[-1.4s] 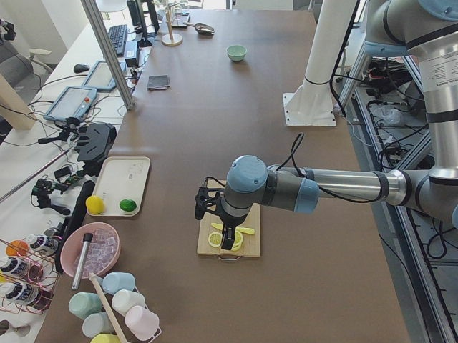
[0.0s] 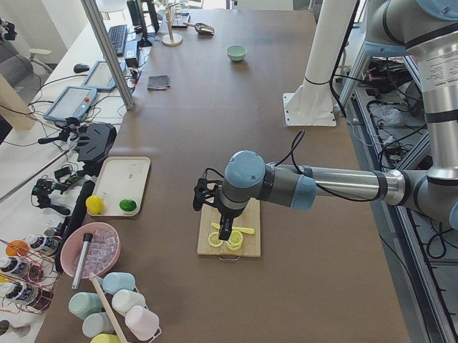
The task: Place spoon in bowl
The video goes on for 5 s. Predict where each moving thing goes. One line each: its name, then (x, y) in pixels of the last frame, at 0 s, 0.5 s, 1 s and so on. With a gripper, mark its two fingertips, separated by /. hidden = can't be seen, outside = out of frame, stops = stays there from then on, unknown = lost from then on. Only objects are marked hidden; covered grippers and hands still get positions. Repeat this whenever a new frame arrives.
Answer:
robot's left gripper: (221, 234)/(226, 208) (217, 231)/(222, 206) (215, 227)/(221, 202) (216, 223)/(221, 198) (217, 221)/(222, 196) (217, 218)/(221, 194) (213, 218)/(217, 194) (211, 217)/(216, 192) (211, 216)/(215, 192) (211, 217)/(215, 193) (209, 211)/(213, 189)
robot's right gripper: (235, 8)/(232, 3) (235, 8)/(232, 3) (236, 7)/(233, 4) (237, 11)/(233, 8) (237, 22)/(234, 19) (236, 32)/(235, 29) (233, 43)/(231, 40) (233, 48)/(232, 45) (235, 51)/(234, 49) stops

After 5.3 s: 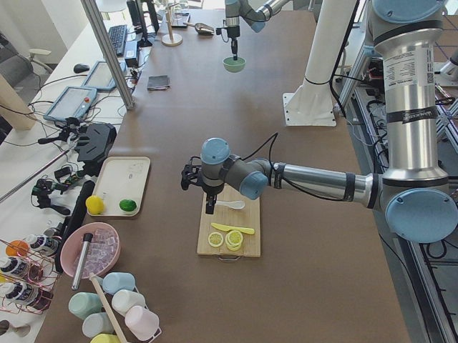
green bowl: (234, 64) (235, 76) (237, 83) (240, 87) (240, 88) (240, 92) hidden hidden hidden hidden (240, 94)
white spoon: (232, 204) (232, 204) (232, 204) (232, 204) (231, 204) (231, 202) (231, 182) (232, 148) (233, 116) (235, 103) (237, 90)
robot's left gripper: (210, 212)/(214, 192) (208, 213)/(211, 196) (209, 209)/(212, 193) (214, 208)/(218, 193) (218, 207)/(220, 199) (220, 207)/(221, 203) (218, 187)/(219, 183) (215, 145)/(216, 142) (223, 119)/(223, 116) (226, 102)/(226, 100) (230, 93)/(230, 91)
robot's right gripper: (235, 63)/(235, 63) (236, 75)/(236, 75) (240, 81)/(240, 81) (241, 84)/(241, 83) (241, 85)/(241, 85) (239, 85)/(241, 81) (236, 77)/(238, 72) (232, 64)/(233, 58) (228, 51)/(227, 45) (226, 43)/(225, 37) (226, 40)/(225, 34)

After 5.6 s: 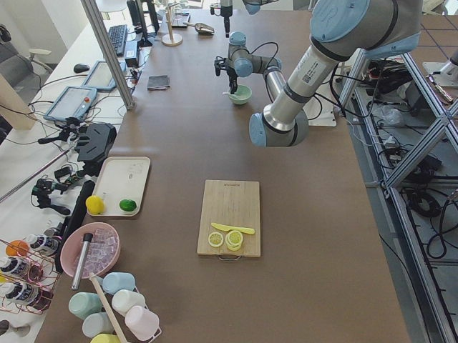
robot's left gripper: (232, 94)/(231, 88) (229, 103)/(229, 90) (213, 120)/(216, 107) (193, 161)/(203, 146) (192, 201)/(205, 182) (202, 227)/(213, 205) (207, 243)/(216, 219) (209, 247)/(217, 222) (207, 252)/(215, 226) stops
robot's right gripper: (227, 39)/(226, 33) (226, 36)/(225, 30) (224, 26)/(222, 21) (222, 21)/(220, 16) (220, 19)/(218, 14) stops

